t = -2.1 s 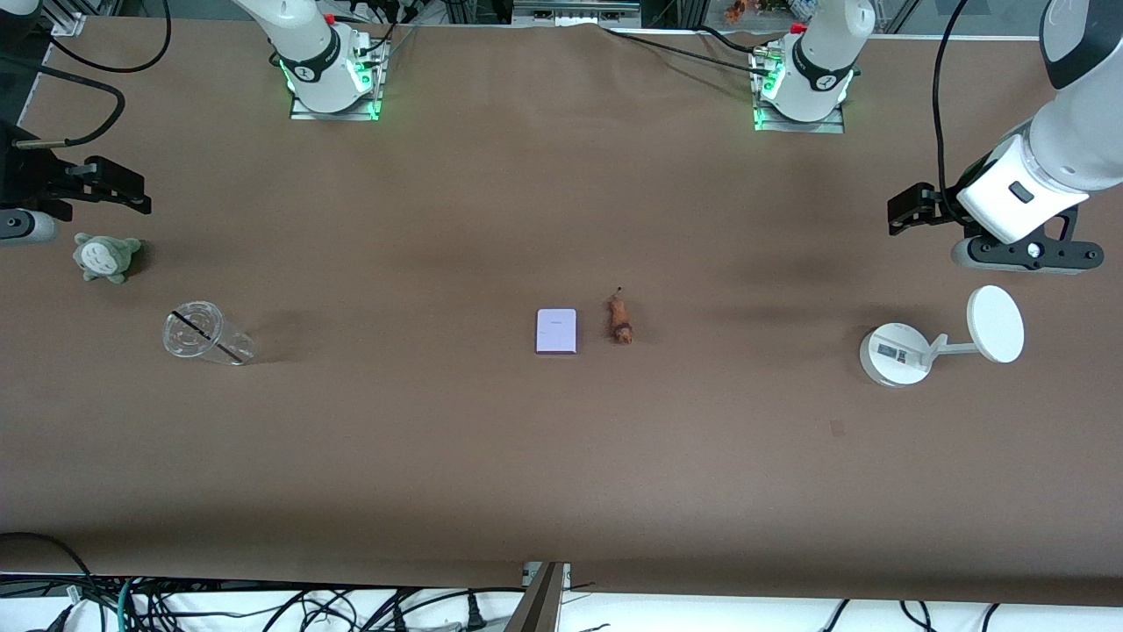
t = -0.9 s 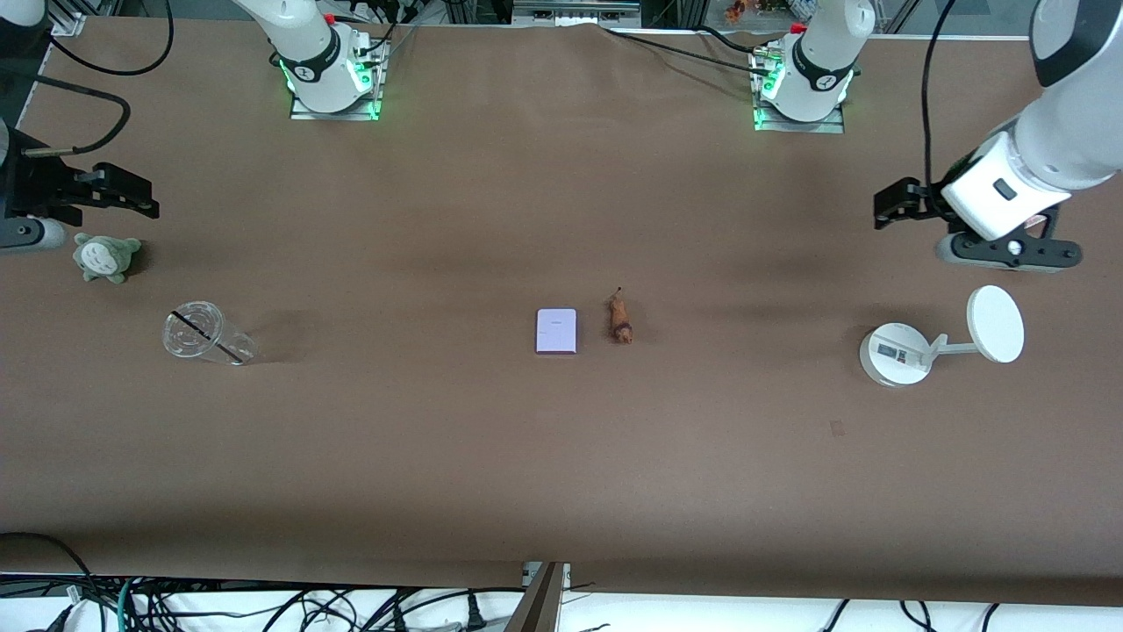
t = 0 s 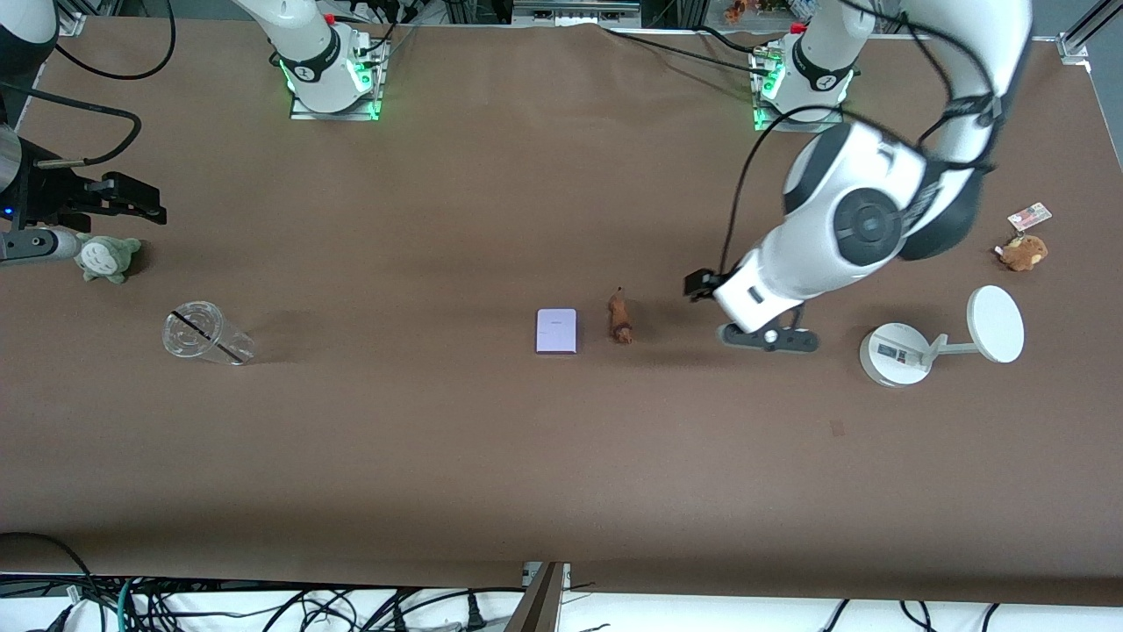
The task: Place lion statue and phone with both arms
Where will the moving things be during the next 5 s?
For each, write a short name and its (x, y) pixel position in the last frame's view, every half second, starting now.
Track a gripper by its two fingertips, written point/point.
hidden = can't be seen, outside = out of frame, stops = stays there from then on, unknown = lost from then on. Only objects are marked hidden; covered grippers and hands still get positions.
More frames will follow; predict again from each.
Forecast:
brown lion statue: (619, 318) hidden hidden hidden hidden hidden hidden hidden hidden hidden (830, 360)
robot's left gripper: (696, 295)/(750, 301) (623, 319)/(671, 323) (594, 320)/(640, 322) (610, 325)/(628, 326) (686, 346)/(704, 347) (778, 358)/(798, 361) (795, 357)/(814, 360) (801, 356)/(820, 359) (820, 361)/(838, 364) (812, 360)/(846, 366) (836, 354)/(892, 362)
robot's right gripper: (92, 225)/(161, 218) (92, 225)/(161, 218) (92, 225)/(161, 218) (92, 225)/(161, 218) (93, 225)/(162, 218) (157, 234)/(224, 226) (295, 265)/(359, 261) (387, 293)/(443, 294) (471, 305)/(521, 307) (500, 327)/(548, 328) (533, 339)/(578, 335)

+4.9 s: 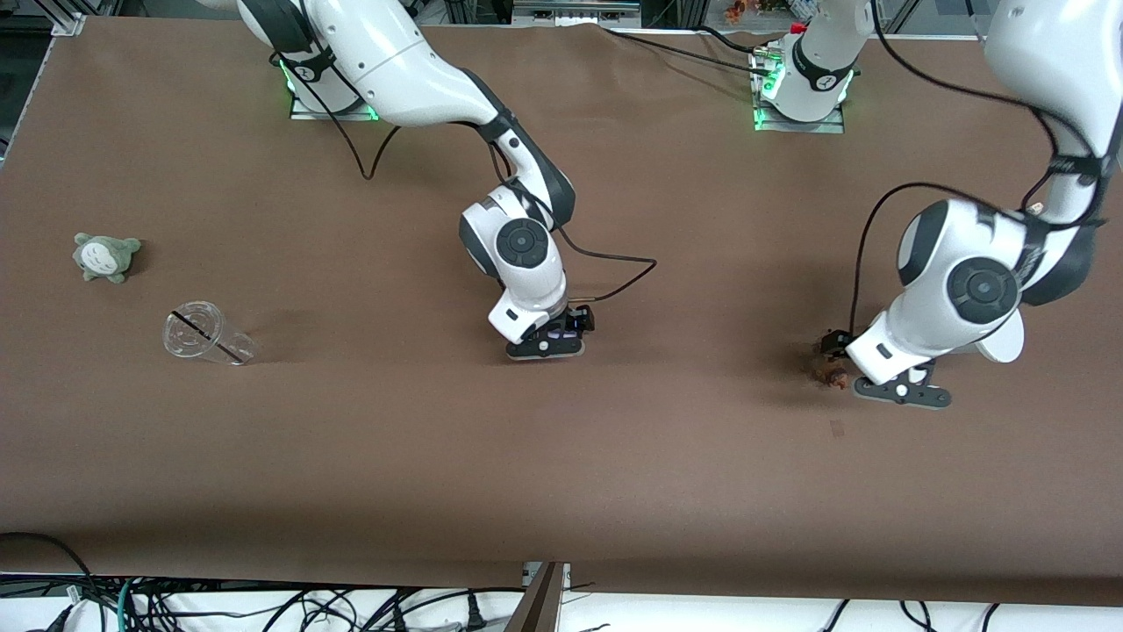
lavender folded phone: (556, 330) (556, 330) (548, 332) (490, 348) (380, 343) (317, 342) (312, 352) (314, 361) (309, 364) stops
robot's left gripper: (831, 356)/(885, 364) (858, 320)/(921, 328) (893, 285)/(963, 291) (922, 261)/(993, 258) (914, 238)/(983, 235) stops
robot's right gripper: (532, 337)/(578, 335) (537, 342)/(581, 338) (538, 346)/(577, 342) (467, 360)/(510, 355) (340, 352)/(387, 348) (286, 353)/(333, 352) (290, 362)/(333, 363) (294, 371)/(335, 372) (288, 371)/(328, 373) stops

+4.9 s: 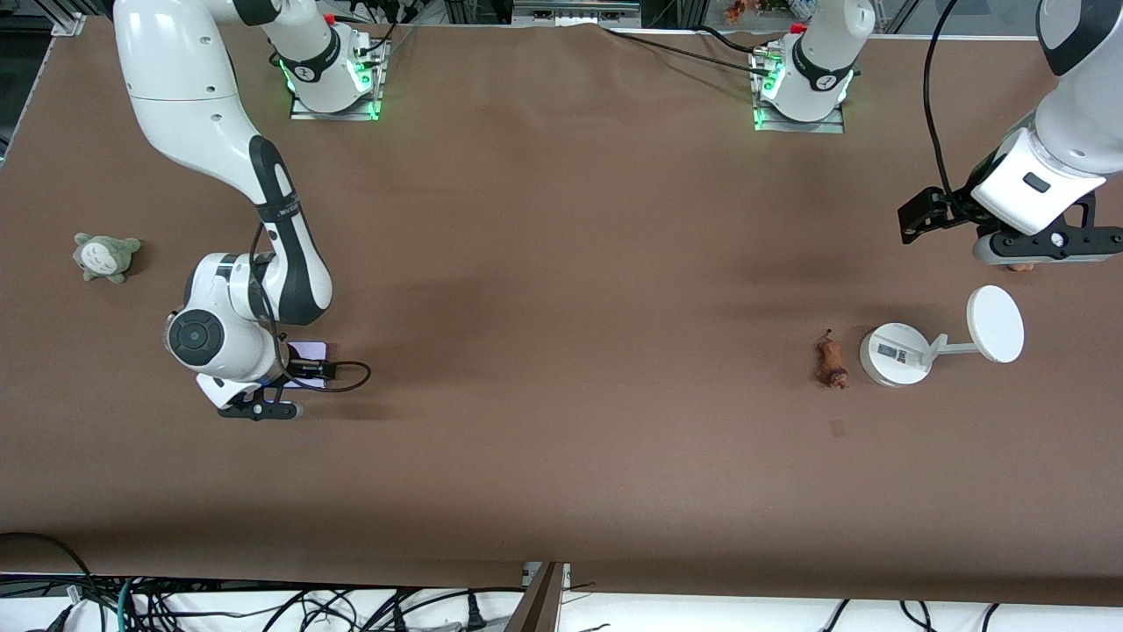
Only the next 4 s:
robot's right gripper: (285, 373)/(324, 375) (274, 378)/(321, 379) (232, 352)/(287, 350) (129, 271)/(194, 269) (106, 243)/(176, 240) (108, 241)/(177, 238) (58, 225)/(130, 221) (71, 199)/(139, 194) (73, 186)/(143, 182)

